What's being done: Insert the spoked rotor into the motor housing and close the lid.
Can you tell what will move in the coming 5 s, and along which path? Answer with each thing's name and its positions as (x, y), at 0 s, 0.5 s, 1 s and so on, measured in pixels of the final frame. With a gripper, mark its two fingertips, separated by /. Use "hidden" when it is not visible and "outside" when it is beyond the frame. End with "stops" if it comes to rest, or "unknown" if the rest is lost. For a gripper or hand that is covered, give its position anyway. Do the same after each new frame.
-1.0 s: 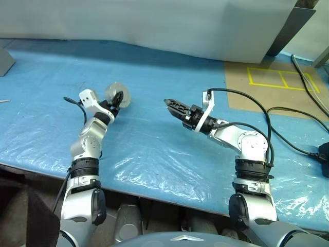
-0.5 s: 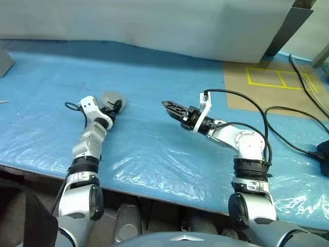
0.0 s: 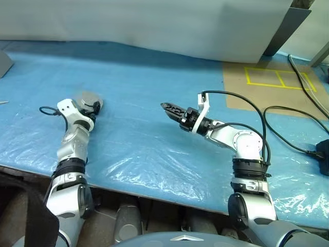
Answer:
left gripper: (98, 101)/(95, 104) (129, 121)/(126, 123) (164, 118)/(153, 113) (164, 110)/(151, 106) (163, 102)/(150, 98) (165, 101)/(152, 97) (165, 100)/(151, 96) (165, 96)/(151, 94) (166, 97)/(153, 95) (166, 99)/(152, 97) (164, 100)/(150, 98)
right gripper: (160, 104)/(163, 109) (158, 108)/(161, 111) (175, 100)/(179, 101) (189, 111)/(203, 110) (192, 105)/(206, 105) (188, 106)/(202, 105) stops

